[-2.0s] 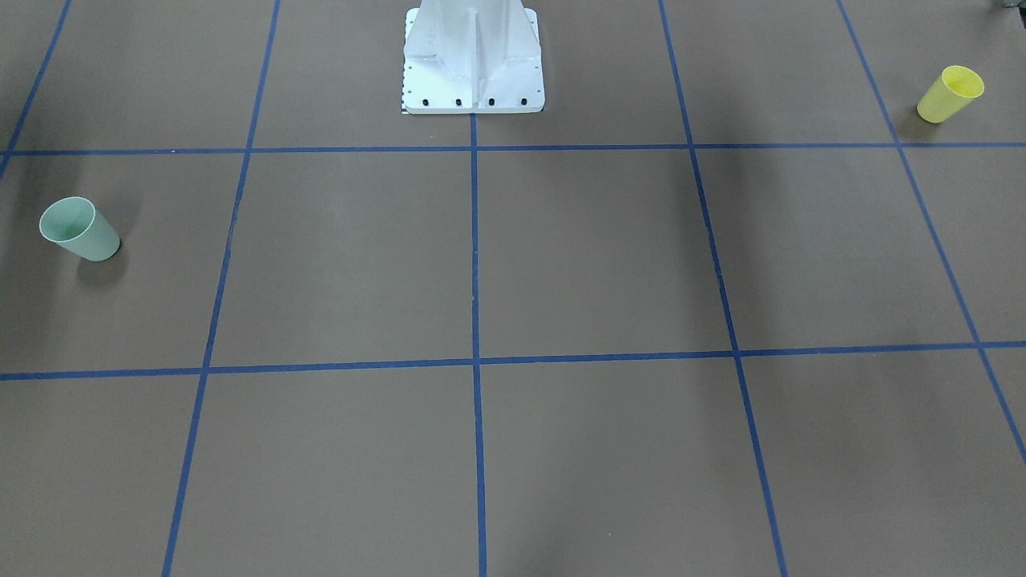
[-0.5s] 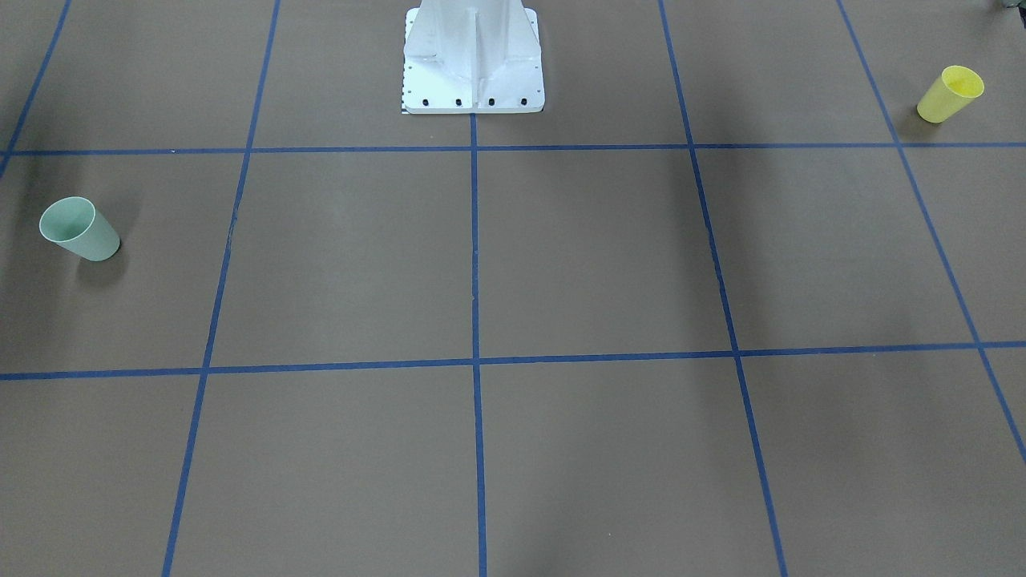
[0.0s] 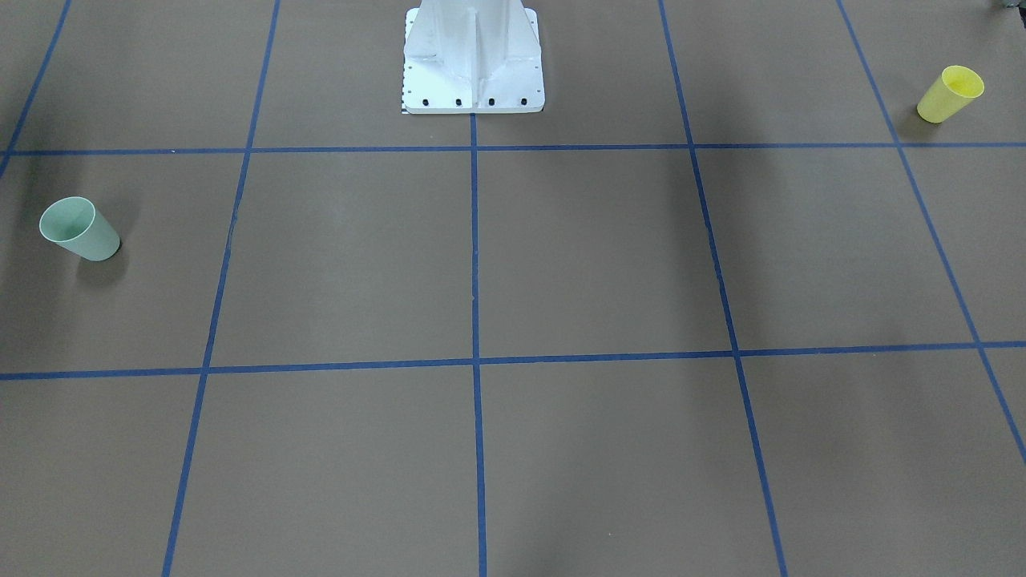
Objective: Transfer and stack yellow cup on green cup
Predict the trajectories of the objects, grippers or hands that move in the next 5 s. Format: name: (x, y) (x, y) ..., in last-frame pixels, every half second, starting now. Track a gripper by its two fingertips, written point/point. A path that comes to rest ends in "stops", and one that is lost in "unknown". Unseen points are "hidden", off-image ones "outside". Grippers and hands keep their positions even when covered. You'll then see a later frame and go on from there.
robot's left gripper: outside outside/(1006, 216) (1016, 202)/(989, 242) (999, 158)/(996, 205) (958, 96)/(972, 142) (928, 75)/(951, 114) (927, 70)/(950, 108) (923, 72)/(946, 110) (921, 81)/(945, 118) (929, 88)/(953, 124) (934, 90)/(957, 123)

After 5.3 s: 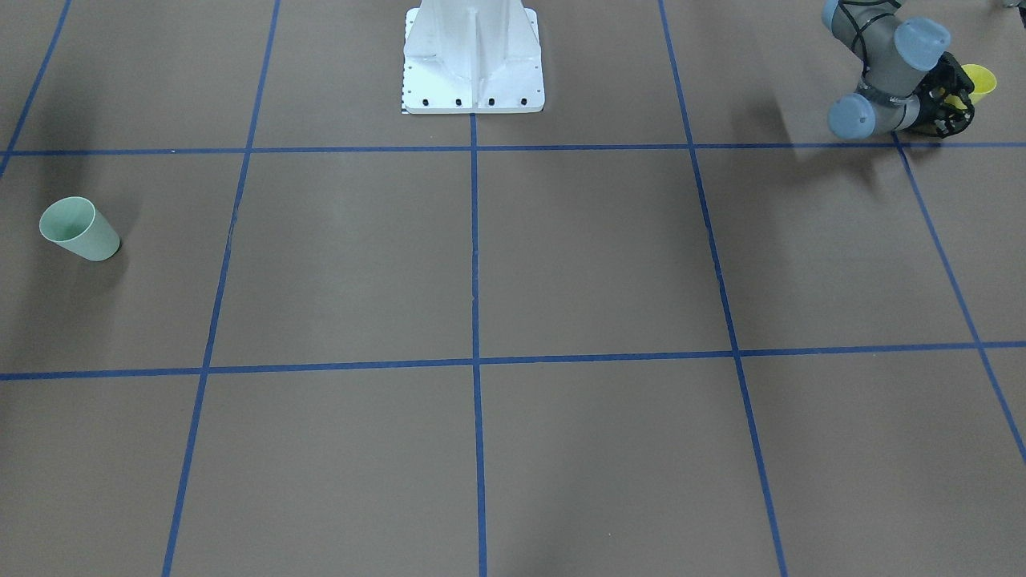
yellow cup: (964, 91) (980, 82) (979, 118) (969, 179) (943, 237) (854, 284) (772, 279) (664, 251) (593, 225) (545, 201) (511, 181)
robot's left gripper: (946, 88)/(964, 113) (963, 72)/(980, 99) (978, 94)/(987, 125) (987, 162)/(984, 196) (945, 240)/(925, 273) (861, 298)/(822, 316) (800, 308)/(750, 308) (671, 283)/(623, 269) (586, 248)/(547, 222) (542, 230)/(510, 199) (522, 222)/(492, 190)
robot's right gripper: outside outside outside outside outside outside outside outside (25, 256)/outside (122, 231)/(61, 266) (256, 199)/(200, 234)

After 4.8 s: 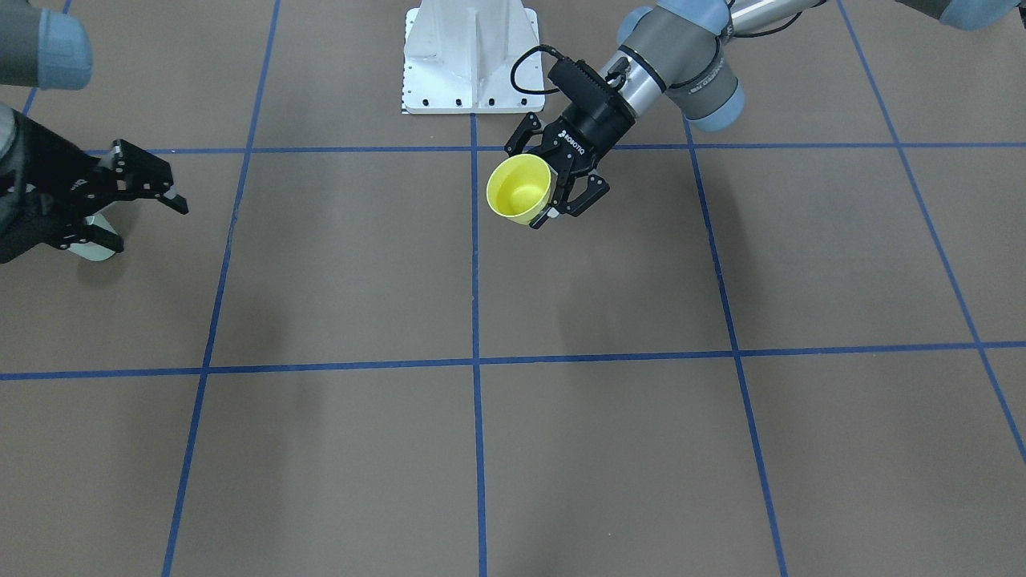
yellow cup: (521, 189) (502, 172) (482, 155) (465, 141) (457, 134) (455, 133) (454, 131) (454, 131) (452, 131) (417, 137) (347, 147)
robot's left gripper: (531, 226)/(500, 194) (511, 214)/(482, 182) (491, 192)/(465, 159) (470, 176)/(449, 144) (464, 171)/(444, 140) (461, 168)/(441, 137) (459, 167)/(440, 136) (460, 167)/(440, 135) (464, 169)/(440, 130) (468, 167)/(440, 123) (472, 161)/(443, 116)
robot's right gripper: (190, 213)/(132, 250) (312, 182)/(256, 216) (377, 154)/(321, 188) (414, 135)/(359, 167) (433, 125)/(379, 157) (444, 129)/(394, 158) (450, 132)/(412, 155) (443, 143)/(432, 149) (435, 145)/(432, 147) (428, 142)/(425, 143) (310, 163)/(307, 164)

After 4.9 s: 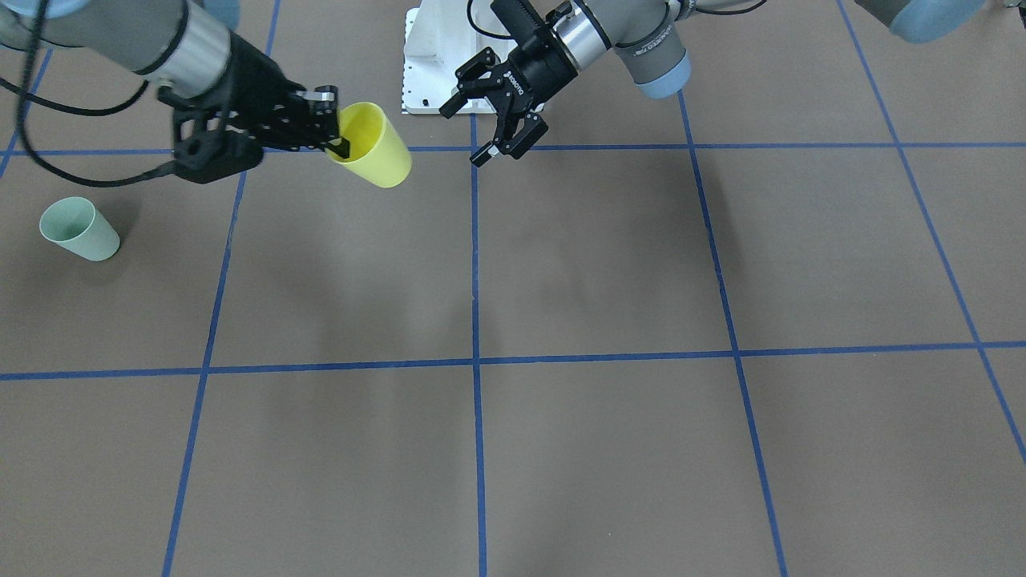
yellow cup: (370, 144) (263, 158) (156, 171) (50, 184) (44, 193) (38, 201) (39, 201) (41, 201) (46, 202) (69, 220) (69, 220)
robot's left gripper: (471, 161)/(443, 116) (472, 161)/(442, 116) (477, 163)/(444, 119) (479, 165)/(445, 120) (479, 165)/(445, 121) (479, 165)/(445, 121) (479, 165)/(445, 121) (481, 166)/(446, 123) (481, 167)/(446, 123) (483, 169)/(447, 126) (487, 177)/(451, 135)
robot's right gripper: (351, 154)/(348, 155) (155, 207)/(153, 206) (79, 199)/(77, 198) (49, 186)/(47, 185) (45, 194)/(43, 193) (33, 201)/(31, 200) (34, 205)/(32, 204) (35, 205)/(33, 204) (41, 203)/(39, 202) (44, 207)/(38, 204) (55, 215)/(23, 196)

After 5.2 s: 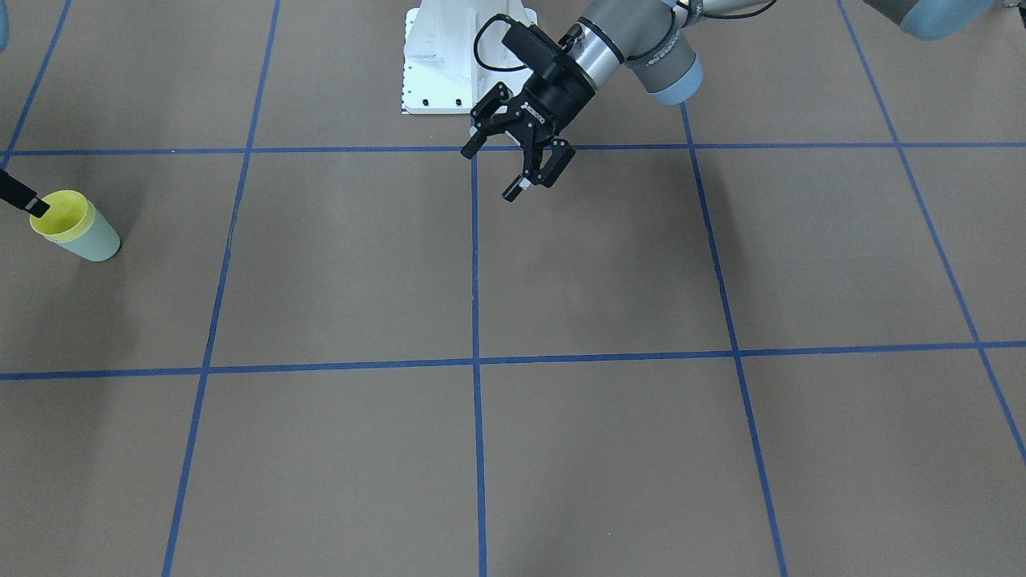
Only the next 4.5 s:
robot's left gripper: (504, 196)/(465, 157) (655, 310)/(596, 282) (849, 333)/(778, 320) outside/(969, 274) outside outside stops
robot's right gripper: (56, 221)/(15, 198) (33, 250)/outside outside outside outside outside outside outside outside outside

